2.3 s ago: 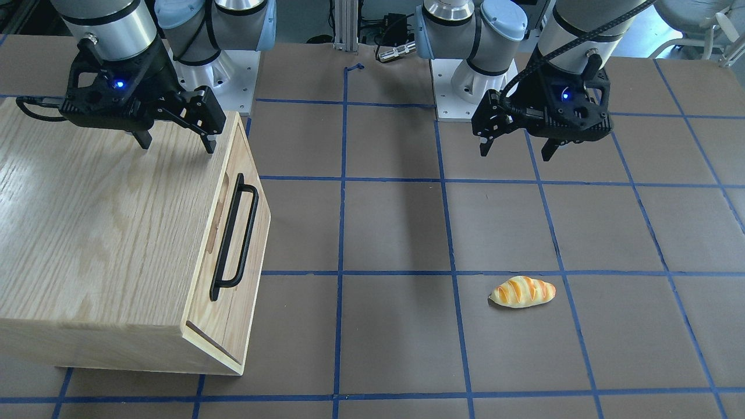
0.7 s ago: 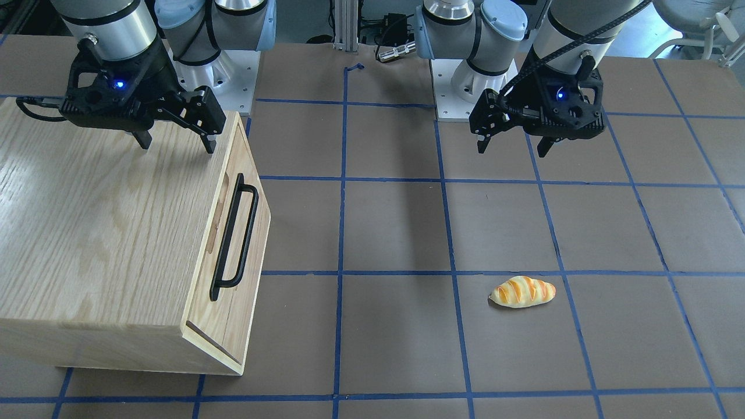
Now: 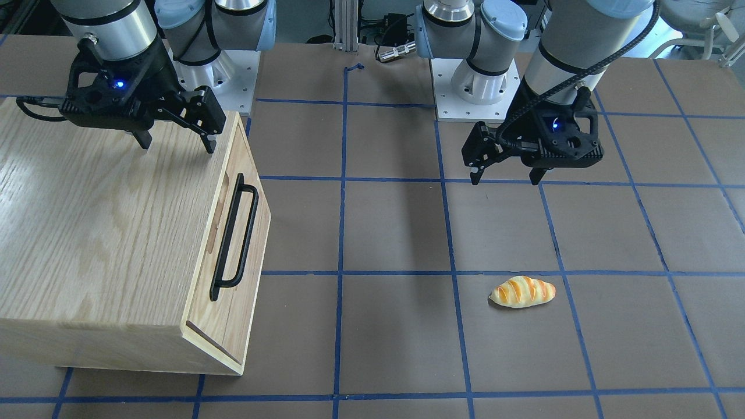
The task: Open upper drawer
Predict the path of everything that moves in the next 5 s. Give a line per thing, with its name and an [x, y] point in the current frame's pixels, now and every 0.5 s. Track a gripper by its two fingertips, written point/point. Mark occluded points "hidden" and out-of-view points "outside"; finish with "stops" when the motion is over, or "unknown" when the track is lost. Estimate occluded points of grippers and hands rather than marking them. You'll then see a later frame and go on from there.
robot's left gripper: [529, 181]/[475, 180] [470, 201]/[415, 201] [405, 212]/[349, 213] [350, 220]/[293, 221] [319, 222]/[263, 221] [311, 219]/[254, 218] [301, 223]/[245, 220] [295, 225]/[239, 222] [294, 226]/[239, 223] [299, 229]/[244, 226] [307, 234]/[252, 232]

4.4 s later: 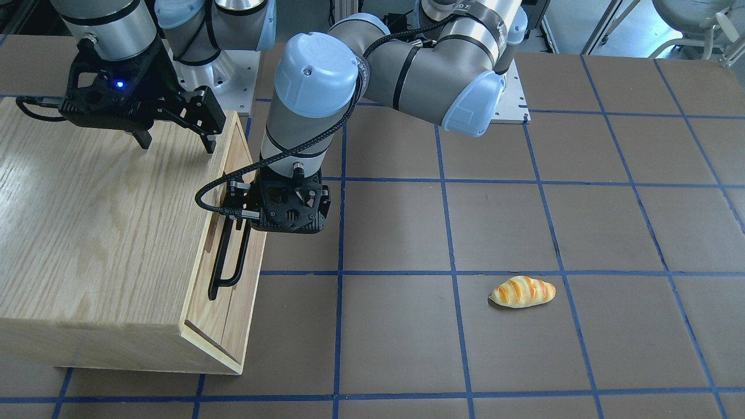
wooden upper drawer with black handle: [165, 242] [169, 243] [173, 243] [186, 244] [200, 244] [214, 244] [232, 244] [242, 244] [251, 244] [259, 244] [260, 244]
robot's left gripper: [297, 228]/[242, 225] [303, 233]/[249, 230] [312, 236]/[258, 234] [324, 238]/[268, 238] [340, 243]/[285, 245] [355, 245]/[300, 249] [373, 244]/[318, 250] [395, 249]/[341, 256] [415, 246]/[361, 255] [424, 247]/[370, 256] [408, 245]/[354, 252]

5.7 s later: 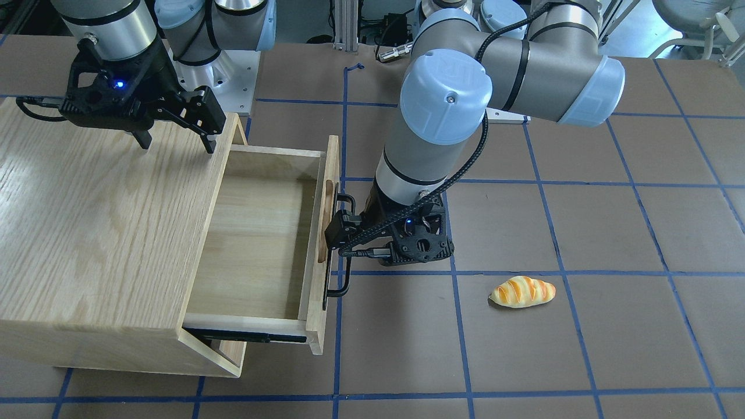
wooden upper drawer with black handle: [261, 244] [263, 244] [263, 244] [263, 244] [267, 245] [276, 246] stops
robot's left gripper: [402, 248]/[349, 255] [403, 249]/[351, 255] [405, 244]/[351, 250] [401, 245]/[348, 252] [403, 247]/[350, 254] [414, 249]/[361, 256] [421, 241]/[366, 249] [441, 222]/[385, 232] [497, 215]/[441, 225] [538, 207]/[482, 215] [572, 206]/[516, 212]

